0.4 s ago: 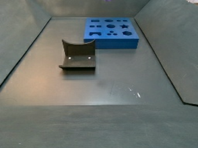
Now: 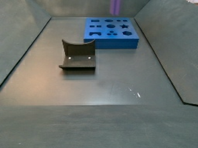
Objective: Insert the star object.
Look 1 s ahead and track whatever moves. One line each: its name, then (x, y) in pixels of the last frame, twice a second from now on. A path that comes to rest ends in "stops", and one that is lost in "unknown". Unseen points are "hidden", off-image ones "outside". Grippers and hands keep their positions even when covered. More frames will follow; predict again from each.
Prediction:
purple star peg: (115, 6) (125, 11) (127, 12)

